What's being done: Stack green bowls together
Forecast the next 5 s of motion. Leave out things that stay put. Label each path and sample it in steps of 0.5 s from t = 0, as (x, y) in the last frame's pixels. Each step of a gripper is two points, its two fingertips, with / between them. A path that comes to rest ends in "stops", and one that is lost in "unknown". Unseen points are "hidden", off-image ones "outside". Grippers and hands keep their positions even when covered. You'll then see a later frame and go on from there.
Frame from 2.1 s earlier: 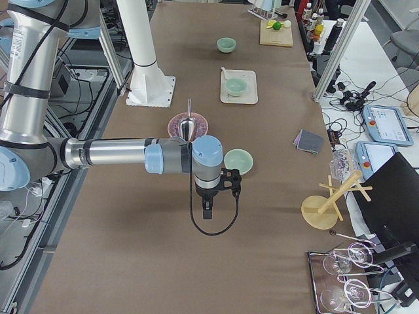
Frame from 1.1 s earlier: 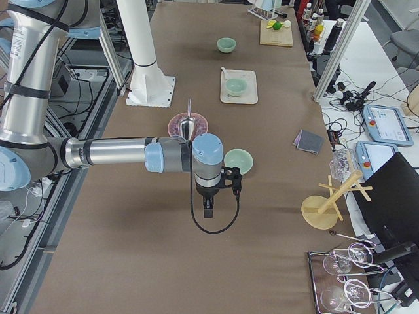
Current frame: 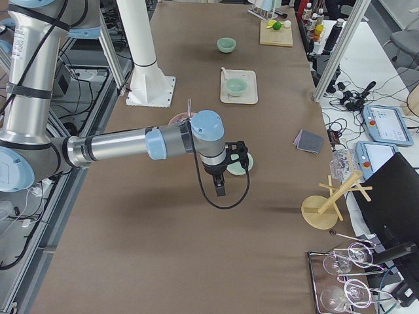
robot's left gripper: outside outside outside outside/(240, 1) (240, 10)/(238, 14) (235, 25)/(233, 30) (230, 34)/(228, 39) (228, 37)/(227, 40) stops
robot's right gripper: (217, 172)/(221, 194) (221, 172)/(227, 193) (220, 177)/(226, 198) (227, 167)/(230, 188) (230, 155)/(230, 174) stops

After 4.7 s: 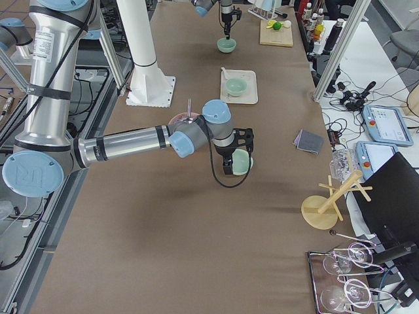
light green bowl: (227, 45) (227, 45) (226, 45) (226, 45) (226, 45) (228, 50) (230, 61) (229, 71) (233, 76) (234, 79) (236, 81)
robot's left gripper: (226, 38)/(226, 39) (226, 38)/(226, 39) (226, 39)/(226, 39) (226, 39)/(226, 39) (226, 38)/(225, 38) (232, 40)/(232, 40) (228, 53)/(228, 54) (228, 63)/(228, 64) (231, 68)/(231, 69) (233, 72)/(233, 72) (234, 73)/(234, 74)

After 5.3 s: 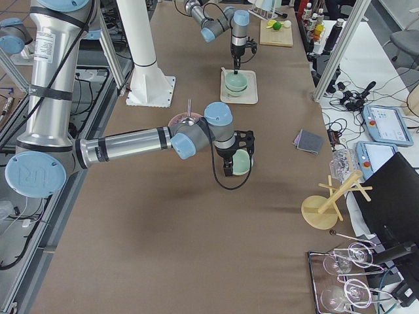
robot's left gripper: (234, 73)/(234, 74) (234, 74)/(234, 74) (235, 75)/(235, 76) (235, 76)/(235, 76) (235, 76)/(235, 76) (235, 76)/(235, 76) (235, 77)/(235, 77) (234, 77)/(234, 77) (234, 77)/(234, 78) (235, 71)/(235, 77) (234, 57)/(235, 64)

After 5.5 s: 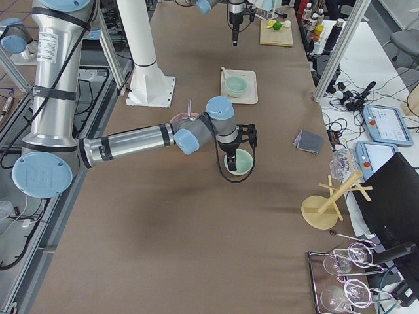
light green bowl: (238, 162) (238, 162) (238, 162) (238, 162) (238, 162) (238, 162) (238, 162) (238, 162) (239, 160) (242, 150) (244, 140)
robot's left gripper: (240, 21)/(237, 29) outside outside outside stops
robot's right gripper: (234, 149)/(236, 167) (238, 145)/(239, 163) (246, 139)/(247, 155) (243, 155)/(243, 169) (240, 166)/(240, 175) (238, 168)/(238, 176) (236, 169)/(235, 177) (235, 172)/(235, 176) (235, 172)/(235, 177) (235, 173)/(235, 175) (239, 162)/(239, 163)

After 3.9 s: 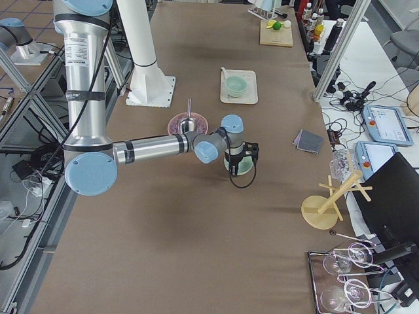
light green bowl: (238, 162) (241, 153) (243, 143) (245, 129) (245, 99) (242, 84) (239, 79) (237, 78) (237, 80) stops
robot's right gripper: (235, 172)/(235, 176) (235, 173)/(235, 175) (237, 167)/(237, 168) (247, 137)/(247, 138) (244, 101)/(244, 102) (235, 86)/(235, 86) (235, 83)/(235, 84) (236, 87)/(236, 87) stops

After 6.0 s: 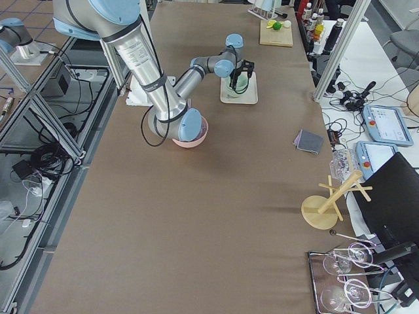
robot's right gripper: (234, 89)/(234, 89) (233, 89)/(233, 90) (234, 90)/(233, 90) (234, 90)/(234, 91) (234, 89)/(234, 90) (236, 82)/(234, 91) (243, 82)/(240, 94) (252, 96)/(251, 109) (257, 134)/(258, 149) (246, 178)/(247, 196) (236, 202)/(235, 224)

